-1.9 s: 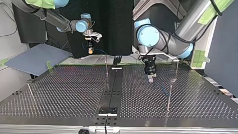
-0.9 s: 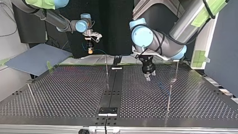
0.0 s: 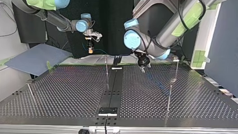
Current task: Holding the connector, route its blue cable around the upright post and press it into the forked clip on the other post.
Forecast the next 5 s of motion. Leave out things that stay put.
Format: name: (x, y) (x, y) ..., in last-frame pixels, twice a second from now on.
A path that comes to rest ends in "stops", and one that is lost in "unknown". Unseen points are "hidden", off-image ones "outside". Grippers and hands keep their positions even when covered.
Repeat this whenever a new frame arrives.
thin blue cable with connector: (133, 58) (133, 58) (134, 57) (134, 57) (135, 57) (135, 56) (136, 55) (137, 55) (138, 54) stops
robot's left gripper: (146, 69) (141, 65) (135, 61) (131, 59) (127, 58) (124, 57) (123, 57) (122, 56) (122, 56) (121, 54) (119, 53)
robot's right gripper: (91, 50) (91, 50) (92, 51) (92, 51) (92, 50) (93, 50) (95, 50) (97, 51) (98, 51) stops

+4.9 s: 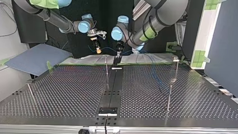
thin blue cable with connector: (140, 53) (140, 53) (140, 52) (140, 52) (141, 52) (139, 53) (138, 54) (137, 55) (135, 56) (134, 57) (132, 58)
robot's left gripper: (119, 53) (120, 54) (122, 56) (122, 56) (121, 57) (117, 56) (117, 54) (116, 55) (116, 55) (116, 57) (115, 58)
robot's right gripper: (99, 50) (99, 50) (99, 52) (100, 51) (100, 51) (99, 52) (96, 53) (93, 56) (91, 56) (89, 57) (87, 58)

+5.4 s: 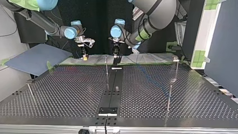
thin blue cable with connector: (131, 60) (130, 62) (129, 64) (129, 66) (128, 67) (128, 66) (129, 63) (129, 62) stops
robot's left gripper: (115, 57) (115, 59) (114, 61) (115, 65) (115, 66) (115, 64) (110, 60) (110, 60) (111, 57) stops
robot's right gripper: (86, 58) (86, 58) (84, 59) (84, 60) (83, 63) stops

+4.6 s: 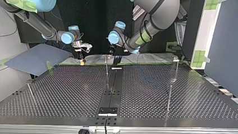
robot's left gripper: (110, 56) (109, 55) (109, 55) (109, 55) (109, 54) (109, 51) (112, 48) (115, 46) (118, 43) (123, 36) (128, 29)

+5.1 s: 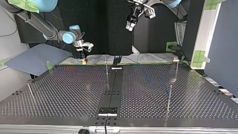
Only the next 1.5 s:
robot's right gripper: (85, 62) (85, 62) (83, 62) (79, 65)

